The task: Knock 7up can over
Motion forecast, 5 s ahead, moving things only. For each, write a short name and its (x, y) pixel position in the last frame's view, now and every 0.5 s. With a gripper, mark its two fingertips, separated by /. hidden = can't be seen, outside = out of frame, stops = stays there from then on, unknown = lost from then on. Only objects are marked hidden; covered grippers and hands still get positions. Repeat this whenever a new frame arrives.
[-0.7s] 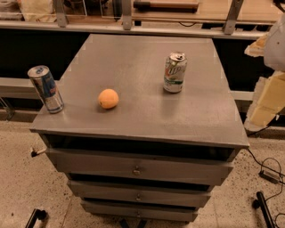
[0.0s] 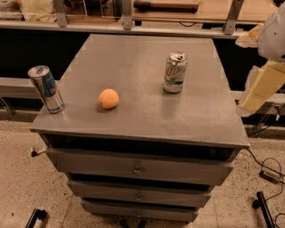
white and green 7up can: (175, 73) (175, 73) (175, 73) (175, 73) (175, 73) (175, 73) (175, 73) (175, 73) (175, 73) (174, 71) (170, 67)
white gripper with yellow fingers: (241, 114)/(236, 43) (226, 102)/(220, 37) (212, 90)/(203, 31) (205, 89)/(200, 33) (195, 82)/(197, 31) (189, 81)/(197, 36) (182, 86)/(192, 46) (175, 91)/(185, 54) (172, 91)/(182, 56) (167, 84)/(177, 59) (162, 79)/(171, 59)

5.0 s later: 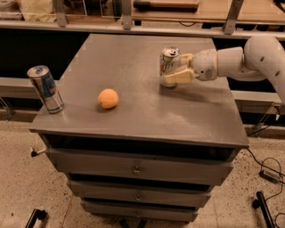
white and green 7up can: (170, 67) (158, 63) (157, 58) (167, 53) (189, 45) (206, 45) (202, 61) (197, 71) (188, 78) (179, 84) (178, 84)
white gripper with yellow fingers: (162, 79)/(171, 59) (153, 76)/(159, 56) (154, 73)/(158, 53) (164, 69)/(168, 49) (184, 61)/(187, 41) (199, 61)/(201, 41) (195, 74)/(198, 56) (190, 82)/(193, 65) (187, 85)/(191, 70) (185, 87)/(190, 75) (194, 87)/(199, 72)

